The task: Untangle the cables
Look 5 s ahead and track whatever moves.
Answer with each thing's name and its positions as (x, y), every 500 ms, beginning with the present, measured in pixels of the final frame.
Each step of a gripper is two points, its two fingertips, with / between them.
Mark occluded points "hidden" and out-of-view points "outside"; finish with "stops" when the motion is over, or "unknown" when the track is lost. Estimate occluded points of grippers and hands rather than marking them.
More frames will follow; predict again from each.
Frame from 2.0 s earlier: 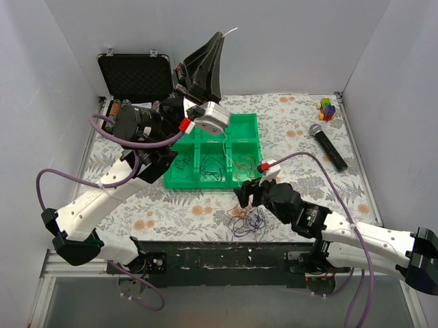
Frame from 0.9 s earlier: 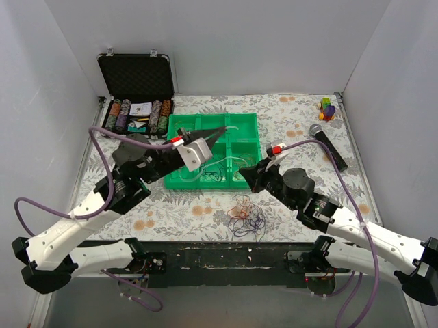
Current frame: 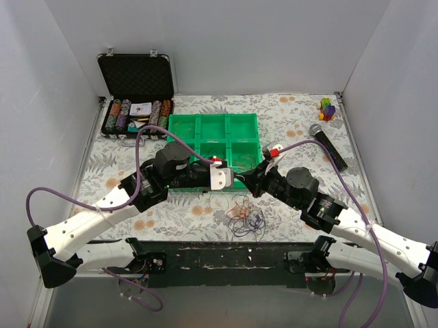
white cable: (229, 174) (224, 173) (224, 172) (225, 175) (227, 179) (230, 176) (232, 171) (229, 168) (230, 163) (229, 156) (223, 141)
orange cable: (241, 208) (240, 209) (240, 211) (240, 212) (240, 213) (239, 214) (234, 206) (230, 203) (231, 210) (234, 205) (239, 204)
robot's left gripper: (237, 175)/(237, 176) (234, 171)/(234, 172) (232, 174)/(232, 177) (233, 172)/(233, 175) (233, 170)/(233, 178) (233, 174)/(233, 176) (230, 130)/(230, 131) (226, 134)/(227, 135) (228, 142)/(228, 143) (228, 123)/(229, 125) (207, 81)/(208, 83)
robot's right gripper: (237, 175)/(237, 175) (235, 178)/(235, 178) (233, 178)/(233, 178) (232, 179)/(232, 179) (230, 183)/(230, 183) (230, 184)/(230, 184) (234, 204)/(246, 195) (235, 209)/(248, 200) (223, 203)/(235, 193) (225, 197)/(231, 194) (236, 215)/(243, 212)

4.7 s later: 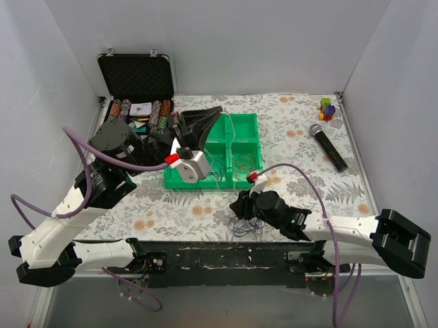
white cable: (226, 150) (220, 135) (223, 76) (223, 125) (223, 125) (221, 119) (217, 117) (220, 119) (219, 118) (219, 120) (213, 123)
robot's left gripper: (223, 108)/(223, 110) (201, 63)/(202, 65) outside (217, 41)/(218, 42) (215, 47)/(216, 47) (204, 51)/(205, 51) (204, 39)/(206, 39) (206, 46)/(207, 47) (205, 47)/(206, 48) (206, 60)/(207, 61) (197, 64)/(198, 65)
robot's right gripper: (230, 205)/(237, 201) (238, 217)/(245, 214) (240, 220)/(247, 217) (240, 209)/(246, 206) (243, 197)/(250, 194) (250, 196)/(257, 194) (251, 196)/(258, 194) (251, 198)/(258, 195) (251, 198)/(258, 196) stops

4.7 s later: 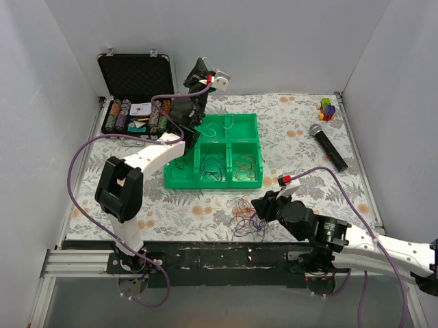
white cable: (219, 121) (209, 124) (201, 126) (211, 125) (216, 125) (216, 127) (216, 128) (215, 128) (215, 128) hidden (213, 128)
robot's left gripper: (201, 59)/(202, 59) (191, 66)/(192, 67) (184, 65)/(185, 66) (213, 72)/(214, 73) (220, 77)/(221, 77) (220, 94)/(221, 95) (216, 103)/(217, 104) (213, 110)/(214, 111) (209, 109)/(210, 110) (209, 117)/(217, 126) (210, 87)/(224, 98)

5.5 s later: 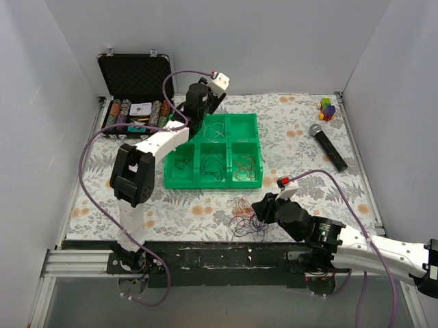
white cable: (245, 220) (245, 220) (245, 220) (245, 220) (245, 220) (245, 220) (245, 219) (244, 213) (239, 194) (237, 166) (227, 101)
orange cable: (242, 208) (242, 208) (242, 208) (242, 208) (242, 208) (242, 208) (242, 208) (242, 207) (244, 204) (241, 203) (240, 191)
robot's left gripper: (202, 91)/(213, 98) (200, 106)/(208, 112) (202, 109)/(211, 115) (211, 118)/(220, 133) (224, 185)/(224, 198) (229, 199)/(228, 211) (232, 199)/(231, 207) (236, 195)/(235, 196) (230, 190)/(230, 191) (233, 136)/(234, 138) (202, 53)/(204, 54)
robot's right gripper: (253, 204)/(260, 203) (253, 204)/(260, 202) (253, 205)/(260, 204) (253, 207)/(260, 205) (253, 206)/(260, 204) (253, 206)/(260, 205) (253, 205)/(260, 204) (246, 208)/(258, 206) (241, 212)/(252, 210) (242, 213)/(250, 212) (245, 215)/(248, 215)

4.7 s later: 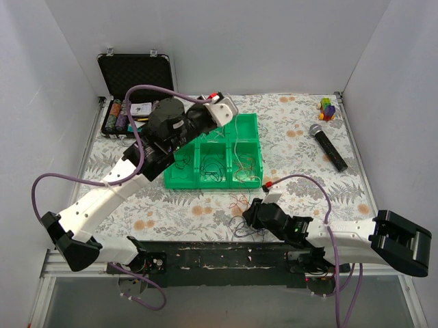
white cable: (237, 150) (218, 59) (197, 39) (221, 117) (216, 122) (218, 117) (213, 122) (212, 127) (213, 128) stops
orange cable: (240, 202) (240, 183) (243, 197) stops
robot's left gripper: (224, 100)/(225, 102) (191, 26)/(193, 27) (186, 11)/(188, 12) (213, 90)/(214, 91) (213, 87)/(214, 88) (209, 70)/(211, 71) (200, 78)/(201, 79) (205, 103)/(207, 103) (215, 117)/(216, 117) (211, 123)/(222, 138) (230, 156)/(231, 183)
robot's right gripper: (244, 214)/(249, 213) (247, 216)/(248, 216) (250, 218)/(250, 218) (253, 210)/(253, 210) (254, 207)/(255, 207) (254, 208)/(255, 207) (255, 208)/(256, 208) (255, 208)/(256, 208) (256, 208)/(256, 208) (257, 208)/(258, 208) (254, 208)/(262, 206)

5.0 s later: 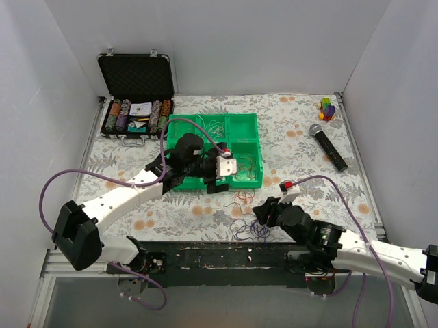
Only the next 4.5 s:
orange cable: (244, 198) (244, 198) (243, 199) (239, 183) (239, 159) (241, 139) (241, 142) (240, 154) (241, 163) (241, 166)
robot's left gripper: (230, 159)/(231, 185) (215, 149)/(222, 174) (206, 133)/(218, 157) (203, 124)/(217, 148) (199, 120)/(215, 144) stops
robot's right gripper: (253, 208)/(262, 207) (242, 197)/(256, 194) (241, 199)/(248, 196) (244, 187)/(244, 187) (247, 156)/(247, 156) (251, 113)/(251, 113) (246, 130)/(246, 130) (247, 143)/(247, 143) (246, 163)/(246, 163) (246, 162)/(258, 158)

